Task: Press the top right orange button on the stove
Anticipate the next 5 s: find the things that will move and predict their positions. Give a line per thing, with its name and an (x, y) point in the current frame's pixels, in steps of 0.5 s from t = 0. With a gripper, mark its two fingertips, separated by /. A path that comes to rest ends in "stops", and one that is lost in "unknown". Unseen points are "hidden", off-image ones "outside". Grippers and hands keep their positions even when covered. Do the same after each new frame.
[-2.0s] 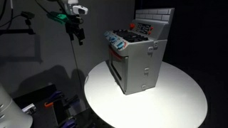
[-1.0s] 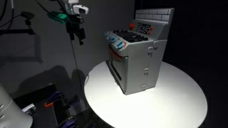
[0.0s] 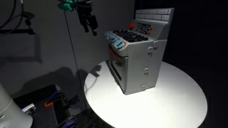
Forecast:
gripper: (95, 36)/(87, 33) (103, 30)/(97, 29) (113, 27)/(107, 27) (117, 28)/(111, 27) (117, 28)/(111, 27) (119, 27)/(113, 26) (126, 25)/(120, 24) (136, 25)/(130, 24) (145, 27)/(139, 25) (148, 28)/(142, 26) (149, 28)/(142, 27)

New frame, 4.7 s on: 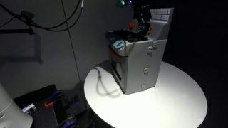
gripper: (148, 28)/(142, 26) (149, 30)/(143, 28) (151, 30)/(145, 28) (153, 30)/(146, 28) (154, 31)/(148, 29) (155, 31)/(149, 28) stops

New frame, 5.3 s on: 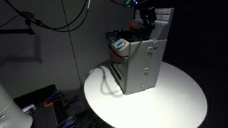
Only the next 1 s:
gripper: (153, 29)/(147, 27) (145, 24)/(139, 22) (138, 19)/(131, 18)

